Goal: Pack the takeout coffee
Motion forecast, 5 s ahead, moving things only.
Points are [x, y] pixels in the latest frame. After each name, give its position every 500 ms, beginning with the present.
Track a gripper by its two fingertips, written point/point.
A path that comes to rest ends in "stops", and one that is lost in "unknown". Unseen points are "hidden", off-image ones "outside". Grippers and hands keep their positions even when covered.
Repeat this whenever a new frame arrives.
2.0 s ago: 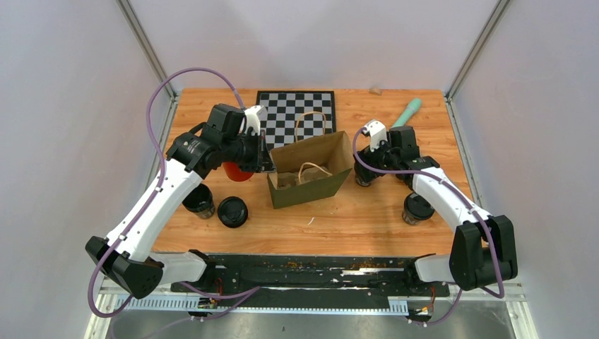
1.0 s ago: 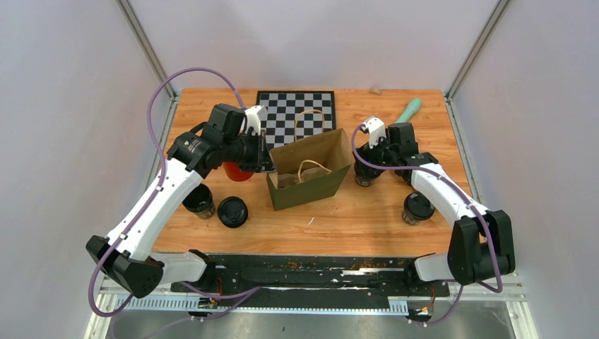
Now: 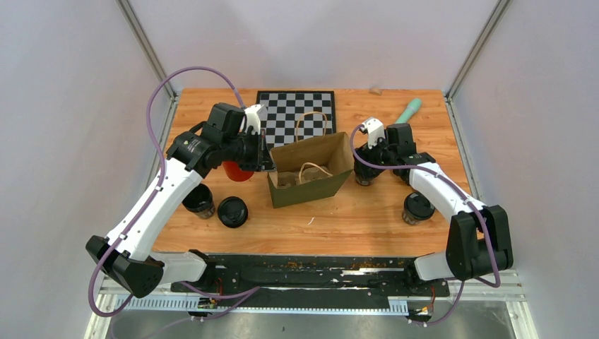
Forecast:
green paper bag: [311, 170] [310, 170] [308, 171] [304, 171] [305, 169] [306, 167] [320, 169] [330, 174] [327, 176] [317, 180] [314, 185]
black lidded coffee cup: [366, 170] [366, 170] [367, 171] [370, 174] [376, 159] [382, 144] [376, 141] [363, 153] [353, 161] [338, 178] [331, 189]
brown cardboard cup carrier: [305, 182] [305, 182] [305, 183] hidden hidden [301, 178] [315, 180] [323, 182] hidden [313, 190] [311, 191]
robot's left gripper: [275, 167]/[275, 167] [275, 167]/[275, 167] [275, 167]/[275, 167] [266, 166]/[274, 166] [257, 172]/[268, 172] [268, 165]/[268, 165] [292, 157]/[292, 157] [300, 158]/[300, 158] [297, 158]/[301, 159] [271, 159]/[281, 160] [271, 169]/[281, 170]
robot's right gripper: [357, 168]/[376, 156] [357, 168]/[375, 156] [359, 168]/[376, 156] [361, 170]/[380, 160] [367, 160]/[387, 150] [379, 143]/[404, 130] [375, 144]/[398, 127] [362, 157]/[381, 138] [350, 168]/[368, 147] [332, 185]/[346, 160] [325, 199]/[337, 172]

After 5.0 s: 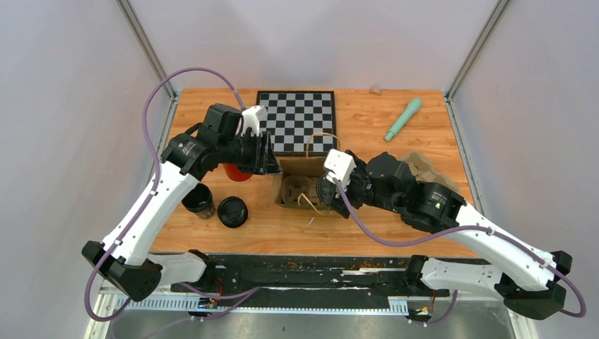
green paper bag: [314, 185] [317, 185] [319, 189] [320, 192] [320, 193] stops
robot's left gripper: [271, 170]/[281, 171] [283, 165]/[283, 165] [289, 162]/[289, 162] [273, 173]/[283, 177] [275, 186]/[285, 189] [284, 188]/[284, 188] [285, 192]/[285, 192] [284, 193]/[284, 193] [287, 195]/[287, 195] stops
robot's right gripper: [325, 199]/[337, 172] [325, 198]/[337, 171] [321, 199]/[331, 171] [321, 208]/[327, 181] [318, 209]/[323, 182] [314, 208]/[318, 181] [306, 207]/[306, 181] stops

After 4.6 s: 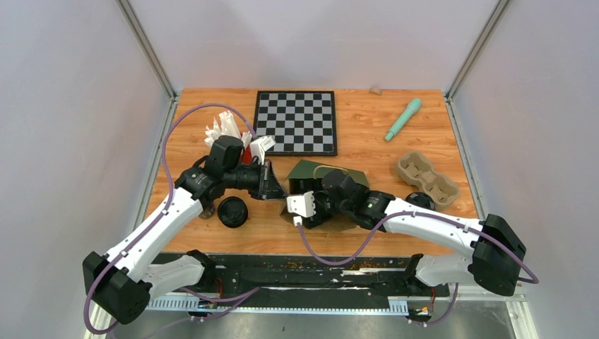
robot's right gripper: [310, 206]/[307, 182] [309, 204]/[307, 180] [311, 203]/[308, 179] [311, 204]/[308, 179] [312, 205]/[309, 178] [312, 203]/[309, 177] [312, 201]/[310, 178] [312, 193]/[312, 190] [308, 194]/[308, 193] [303, 190]/[303, 189] [301, 187]/[301, 187]

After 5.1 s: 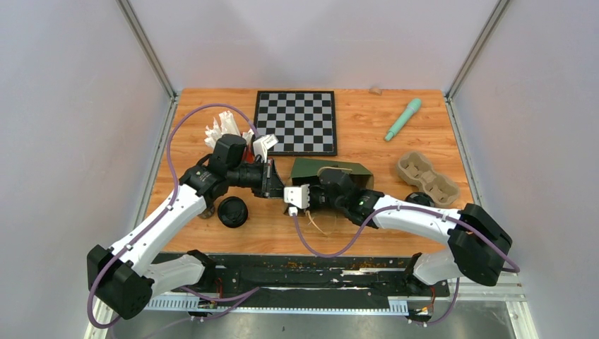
robot's right gripper: [301, 187]/[301, 186] [302, 187]/[302, 186] [305, 183]/[305, 183] [304, 179]/[304, 178] [305, 178]/[305, 177] [309, 180]/[310, 179] [312, 191]/[313, 186] [323, 195]/[330, 170] [333, 165]/[359, 136] [366, 133]/[402, 127] [403, 171]/[434, 184]

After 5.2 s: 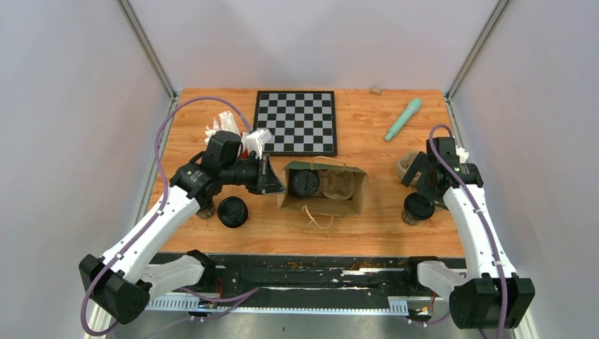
black lidded coffee cup: [417, 209] [417, 209] [417, 209] [417, 209] [409, 204] [398, 193] stops
robot's right gripper: [408, 186]/[437, 202] [413, 197]/[439, 215] [412, 191]/[438, 209] [410, 196]/[435, 212] [405, 195]/[429, 208] [390, 186]/[414, 193] [389, 183]/[416, 187] [388, 176]/[416, 174] [387, 182]/[414, 178] stops

